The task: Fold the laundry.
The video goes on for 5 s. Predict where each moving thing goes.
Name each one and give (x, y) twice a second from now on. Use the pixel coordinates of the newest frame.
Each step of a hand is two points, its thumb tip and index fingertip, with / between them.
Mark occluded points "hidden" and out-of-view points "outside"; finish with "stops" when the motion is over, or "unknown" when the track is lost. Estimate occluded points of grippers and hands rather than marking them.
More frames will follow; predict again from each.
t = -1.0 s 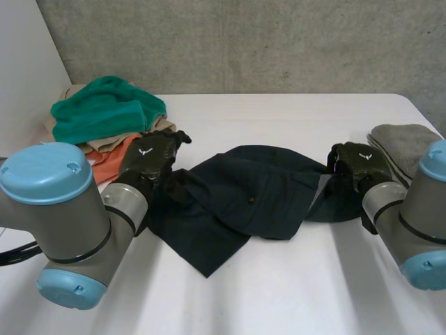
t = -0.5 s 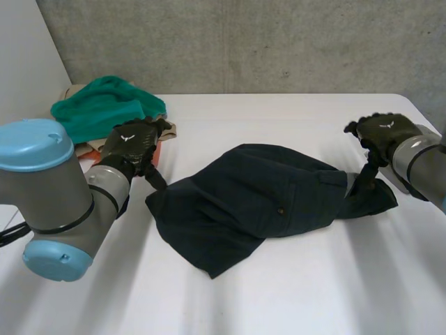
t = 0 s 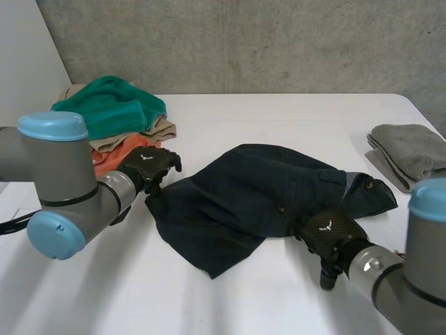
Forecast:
dark navy shorts: (256, 200) (251, 193) (250, 172) (268, 121) (261, 66) (241, 124) (240, 159) (252, 178) (247, 176) (251, 188) (248, 186)
left robot hand: (155, 195)/(179, 170) (169, 202)/(180, 188) (165, 166)/(177, 146) (162, 70)/(177, 45) outside (162, 143)/(173, 123) (169, 118)/(181, 91) (181, 75)/(196, 38) (165, 88)/(174, 26) (171, 214)/(178, 159) (198, 266)/(213, 232)
right robot hand: (326, 286)/(298, 236) (304, 195)/(290, 159) (334, 148)/(320, 116) (392, 101)/(369, 78) outside (340, 150)/(330, 134) (339, 136)/(329, 118) (336, 112)/(327, 91) (322, 106)/(309, 59) (359, 204)/(341, 175) (339, 230)/(323, 200)

